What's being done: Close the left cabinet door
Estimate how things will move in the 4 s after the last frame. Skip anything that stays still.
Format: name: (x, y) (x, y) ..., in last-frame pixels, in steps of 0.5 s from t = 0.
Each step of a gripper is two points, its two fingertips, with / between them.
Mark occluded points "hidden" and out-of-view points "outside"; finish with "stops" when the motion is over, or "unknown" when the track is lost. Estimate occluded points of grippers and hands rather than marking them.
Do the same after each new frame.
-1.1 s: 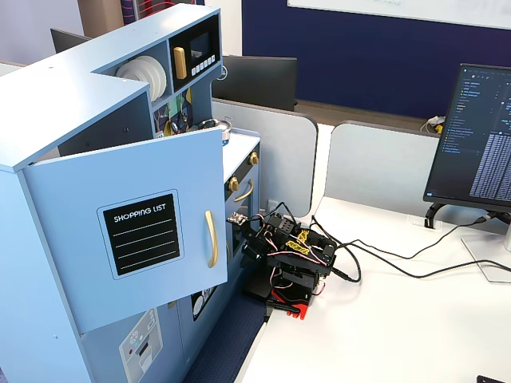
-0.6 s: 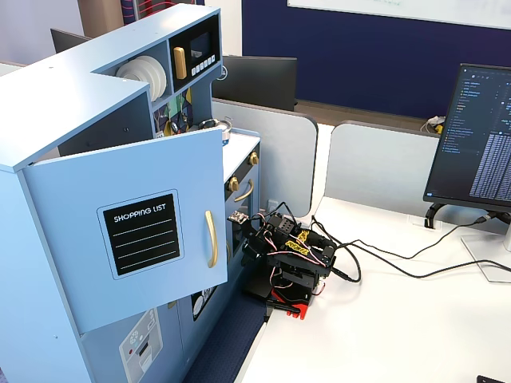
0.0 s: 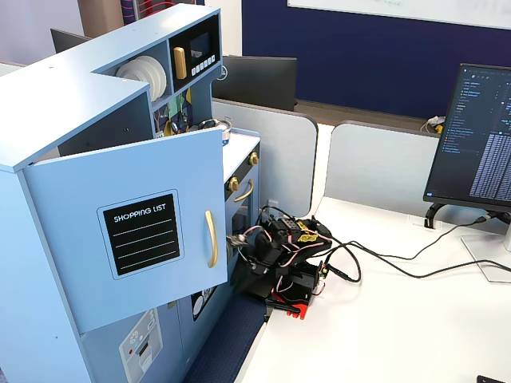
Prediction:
blue cabinet door with shopping list: (136, 225) (136, 225) (134, 224) (132, 222) (118, 212) (102, 205) stops
black robot gripper: (231, 284)/(237, 292) (241, 293)/(251, 300) (225, 296)/(236, 304) (203, 297)/(215, 307) (162, 266)/(171, 277) (161, 248)/(166, 259) (198, 245)/(200, 254) (221, 252)/(226, 261) (235, 256)/(242, 266)

